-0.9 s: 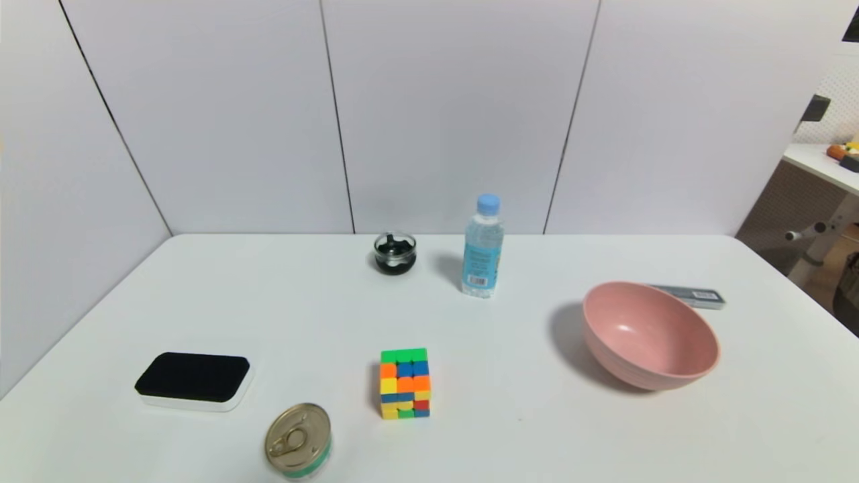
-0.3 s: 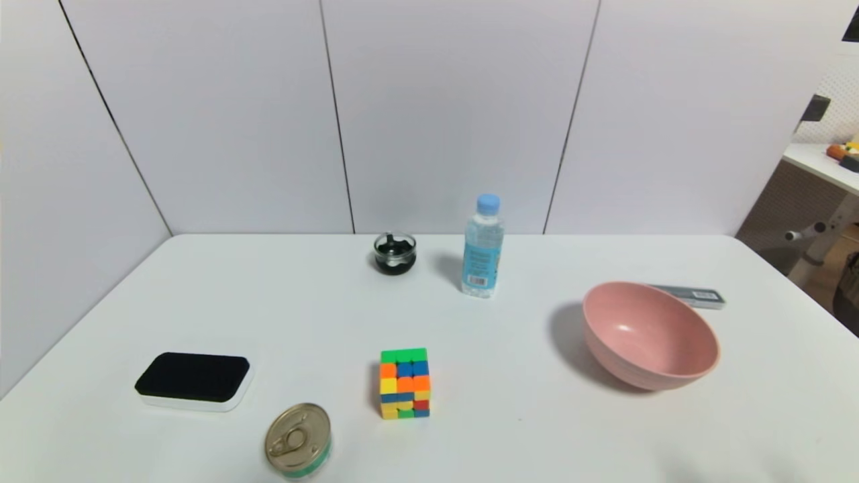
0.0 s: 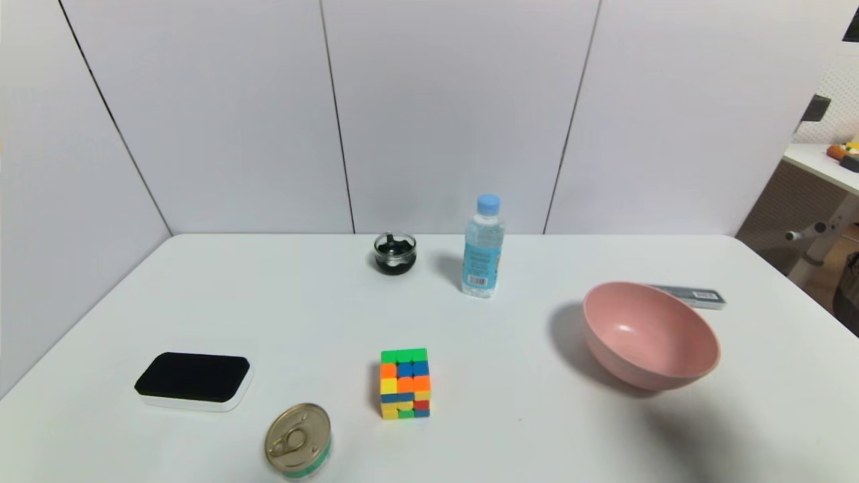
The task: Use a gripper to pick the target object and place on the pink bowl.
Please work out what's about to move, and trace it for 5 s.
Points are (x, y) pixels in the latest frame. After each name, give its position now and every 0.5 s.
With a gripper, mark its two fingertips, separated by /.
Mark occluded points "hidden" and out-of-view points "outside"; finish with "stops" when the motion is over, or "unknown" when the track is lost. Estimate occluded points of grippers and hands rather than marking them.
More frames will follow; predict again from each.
black gripper: outside (797, 194)/(839, 167) (740, 243)/(780, 212) (721, 265)/(749, 228) (703, 288)/(718, 244) (689, 306)/(692, 257) (692, 309)/(691, 263) (695, 311)/(690, 269) (692, 307)/(690, 274) (689, 304)/(691, 280) (691, 294)/(696, 275)

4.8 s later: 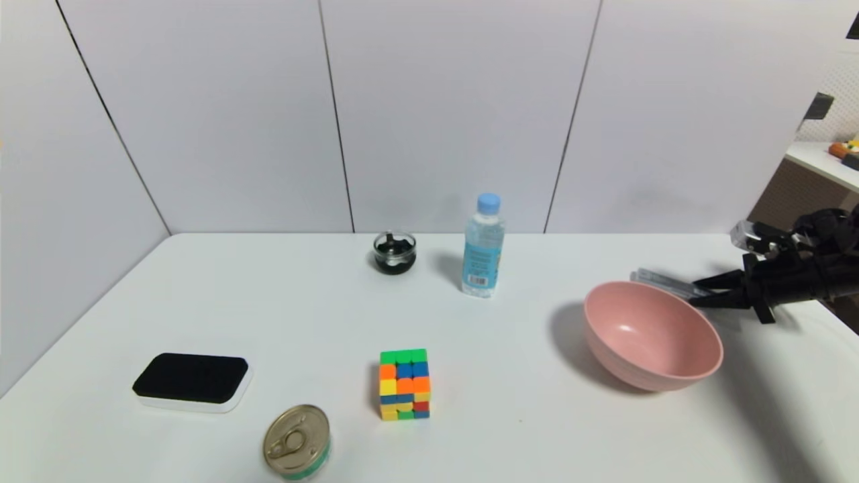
grey plastic case: (679, 288) (690, 269) (701, 249) (710, 232) (691, 259) (677, 295) (667, 314) (660, 328) (652, 342) stops
black gripper: (687, 302)/(691, 283) (698, 282)/(703, 263) (708, 262)/(714, 243) (717, 244)/(723, 225) (702, 272)/(703, 251) (691, 311)/(687, 287) (685, 323)/(681, 295) (689, 315)/(685, 281) (693, 307)/(690, 267) (725, 320)/(724, 298) (769, 358)/(770, 349)

